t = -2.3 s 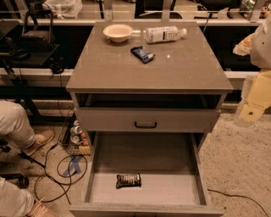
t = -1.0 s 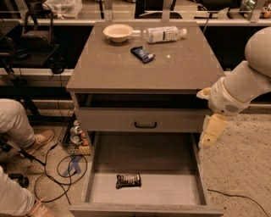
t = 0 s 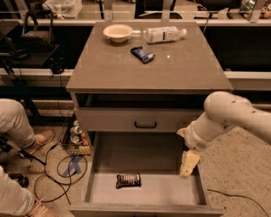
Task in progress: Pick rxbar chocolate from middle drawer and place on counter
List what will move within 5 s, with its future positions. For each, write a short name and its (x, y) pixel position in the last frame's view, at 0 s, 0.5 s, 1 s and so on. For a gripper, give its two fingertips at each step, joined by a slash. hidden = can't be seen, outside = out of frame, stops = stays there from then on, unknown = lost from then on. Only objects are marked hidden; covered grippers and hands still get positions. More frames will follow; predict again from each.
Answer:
black rxbar chocolate bar: (128, 181) (128, 181) (128, 181) (128, 181) (128, 181) (128, 181) (128, 181) (129, 180) (129, 178) (130, 175) (133, 169)
robot gripper with yellow fingers: (177, 133)/(182, 177) (173, 139)/(178, 182) (162, 144)/(169, 185) (149, 148)/(157, 187) (138, 151)/(142, 190) (133, 155)/(133, 193) (131, 157)/(129, 196) (130, 159)/(128, 195) (129, 162)/(127, 188) (127, 164)/(126, 181) (129, 160)/(128, 174)

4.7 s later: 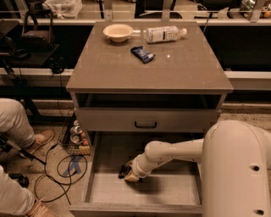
black rxbar chocolate bar: (130, 174) (135, 167) (139, 159) (145, 153) (155, 148) (160, 144) (174, 131) (186, 102) (181, 72) (173, 52) (163, 50)
robot gripper with yellow fingers: (127, 165)/(125, 178) (130, 158)/(129, 171) (134, 151)/(133, 164) (138, 145)/(139, 158) (146, 140)/(148, 154) (151, 135)/(153, 150) (165, 121)/(167, 138) (175, 93)/(178, 111) (171, 60)/(174, 80) (163, 40)/(165, 59) (154, 40)/(156, 57)

